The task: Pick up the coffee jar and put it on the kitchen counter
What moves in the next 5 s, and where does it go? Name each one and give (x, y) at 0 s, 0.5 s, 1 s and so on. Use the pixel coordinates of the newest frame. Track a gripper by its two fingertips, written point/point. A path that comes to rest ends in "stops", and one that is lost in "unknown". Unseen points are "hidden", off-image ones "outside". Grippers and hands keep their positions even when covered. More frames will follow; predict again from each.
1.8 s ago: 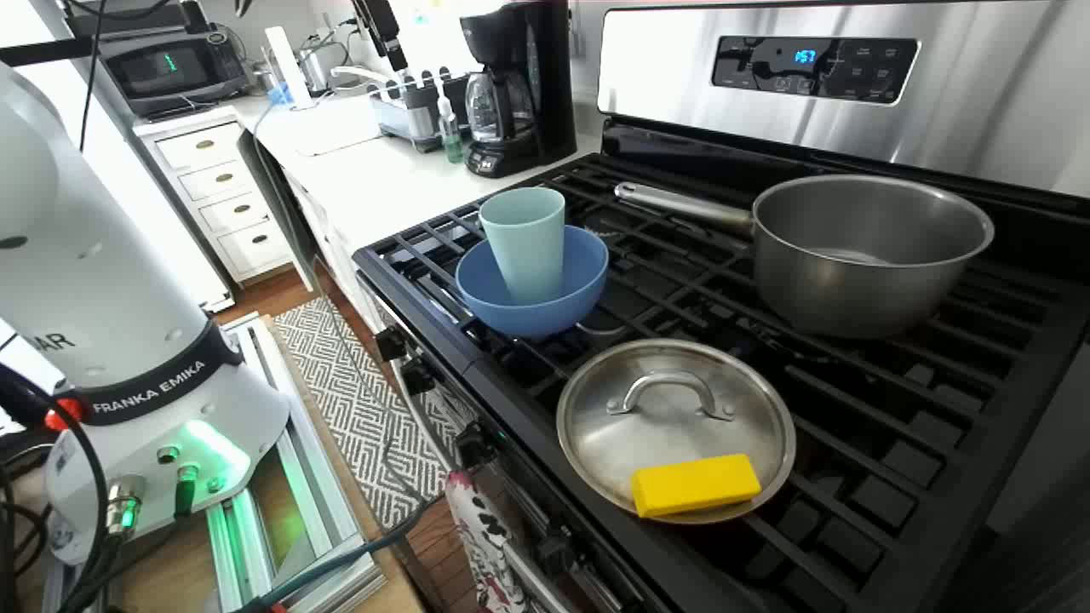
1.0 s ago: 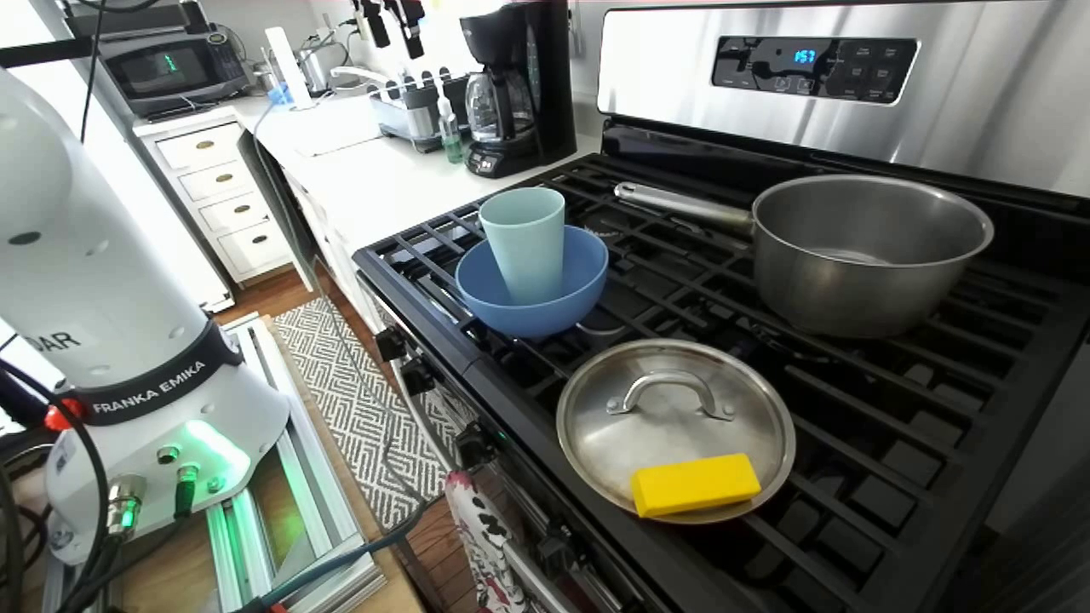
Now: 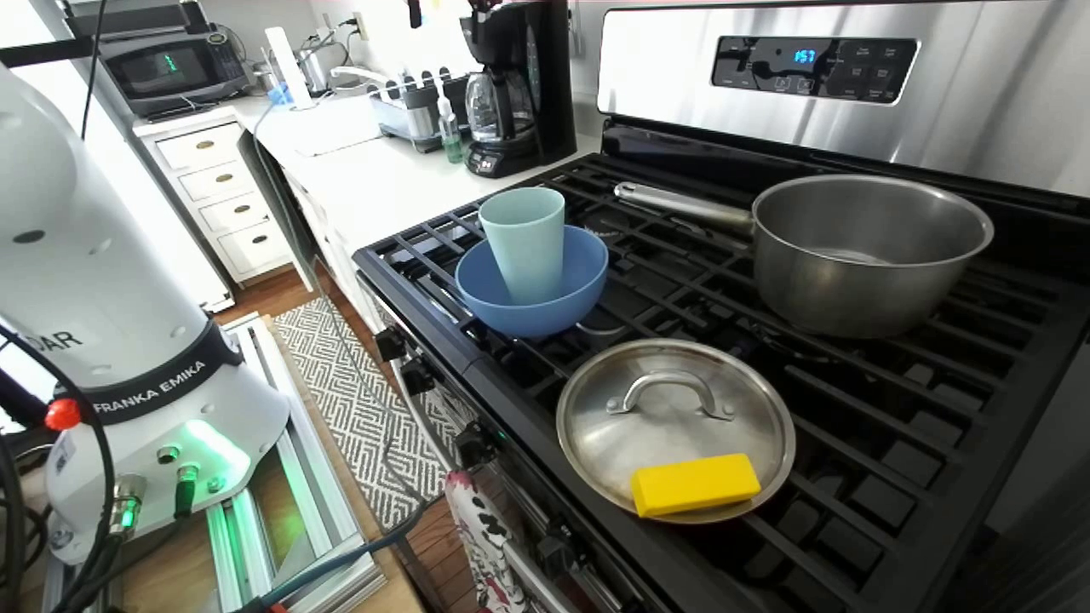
gripper: (478, 43)/(422, 29) (514, 68)/(460, 71) (514, 85)/(465, 94) (528, 77)/(481, 88) (521, 90)/(476, 97) (515, 82)/(474, 86) (517, 87)/(482, 90) (510, 91)/(481, 92) (504, 93)/(489, 93) (503, 93)/(487, 94) (495, 94)/(480, 95)

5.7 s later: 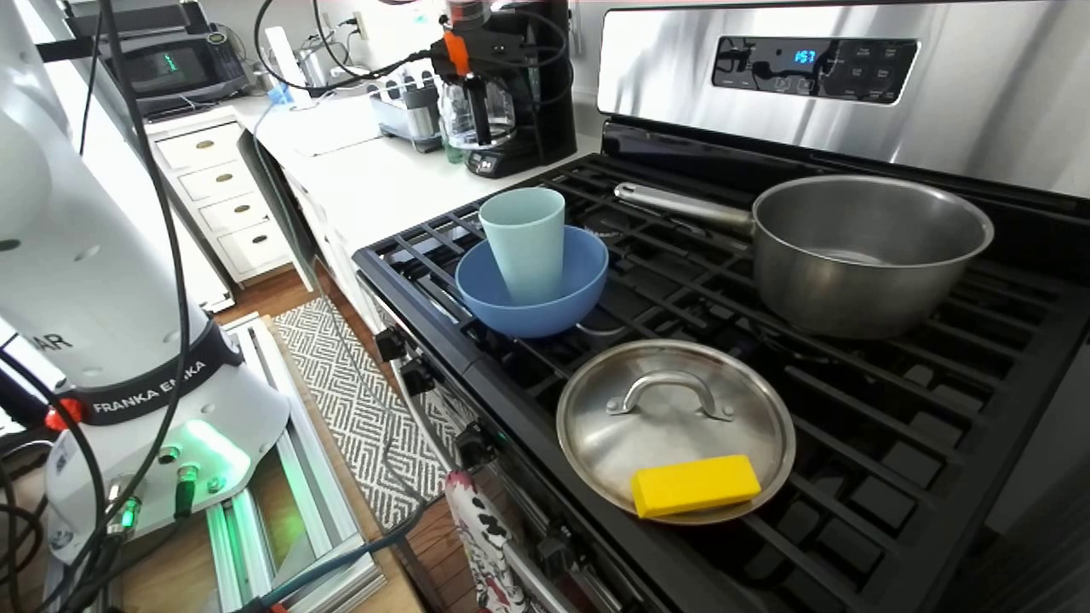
glass coffee carafe with black handle: (477, 112) (464, 119) (444, 124) (437, 129) (431, 134) (426, 139) (428, 146) (431, 153) stops
gripper: (484, 95)/(468, 97) (472, 103)/(456, 104) (451, 111)/(434, 113) (442, 121)/(425, 125) (443, 121)/(427, 125) (443, 126)/(427, 130) (446, 137)/(431, 141) (451, 144)/(436, 148) stops

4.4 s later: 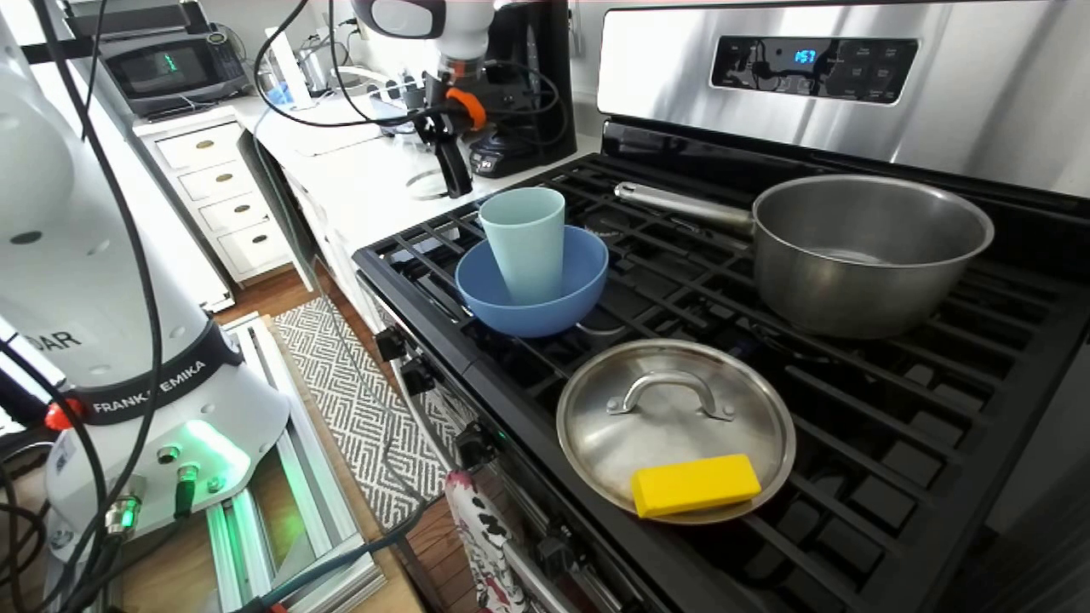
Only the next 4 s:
gripper: (450, 149)/(435, 153) (449, 149)/(434, 154) (448, 148)/(434, 154) (449, 148)/(435, 154) (451, 149)/(438, 154) (457, 148)/(432, 157) (461, 140)/(423, 154) (461, 112)/(419, 127) (453, 77)/(404, 90)

